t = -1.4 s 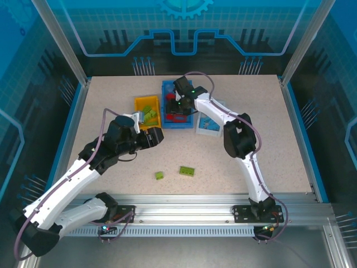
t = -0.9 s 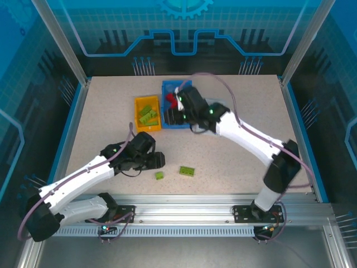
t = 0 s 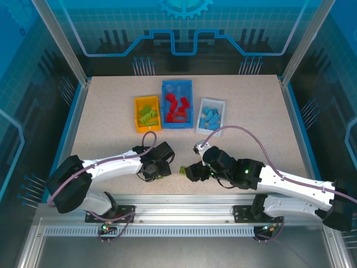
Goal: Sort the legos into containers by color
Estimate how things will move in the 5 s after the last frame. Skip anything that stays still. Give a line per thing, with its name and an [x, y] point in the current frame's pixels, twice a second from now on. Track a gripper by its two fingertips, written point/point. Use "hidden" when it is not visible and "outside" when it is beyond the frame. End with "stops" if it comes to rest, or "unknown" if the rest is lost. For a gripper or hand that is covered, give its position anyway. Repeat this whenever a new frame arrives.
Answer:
small green lego brick: [160, 175] hidden hidden hidden hidden [150, 119] stops
long green lego brick: [187, 171] [187, 171] [187, 171] [187, 171] [187, 171] [187, 171] hidden hidden hidden hidden [149, 111]
robot's left gripper: [154, 176]/[166, 173] [156, 176]/[162, 174] [144, 123]/[150, 121] [146, 121]/[153, 119] [149, 119]/[161, 118] [184, 156]/[189, 168] [189, 161]/[190, 176] [190, 166]/[191, 173] [184, 154]/[187, 160] [149, 105]/[155, 106] [144, 106]/[152, 104]
robot's right gripper: [187, 168]/[199, 161] [187, 168]/[200, 161] [176, 149]/[189, 143] [173, 142]/[186, 137] [181, 144]/[194, 139] [215, 155]/[228, 150] [216, 159]/[229, 155] [216, 159]/[228, 156] [214, 159]/[226, 156] [187, 153]/[199, 150] [176, 145]/[188, 142]

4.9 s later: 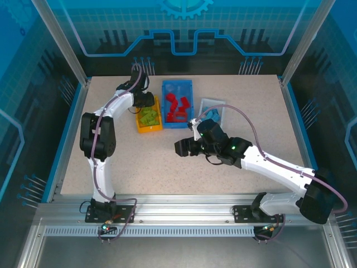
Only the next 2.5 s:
robot's left gripper: [145, 103]/[151, 102] [143, 106]/[154, 103] [111, 120]/[127, 109] [103, 136]/[121, 129] [111, 129]/[130, 126] [111, 126]/[130, 123]
robot's right gripper: [176, 145]/[189, 142] [176, 144]/[189, 140] [224, 120]/[246, 123] [243, 136]/[264, 138] [236, 128]/[255, 128] [234, 125]/[253, 124]

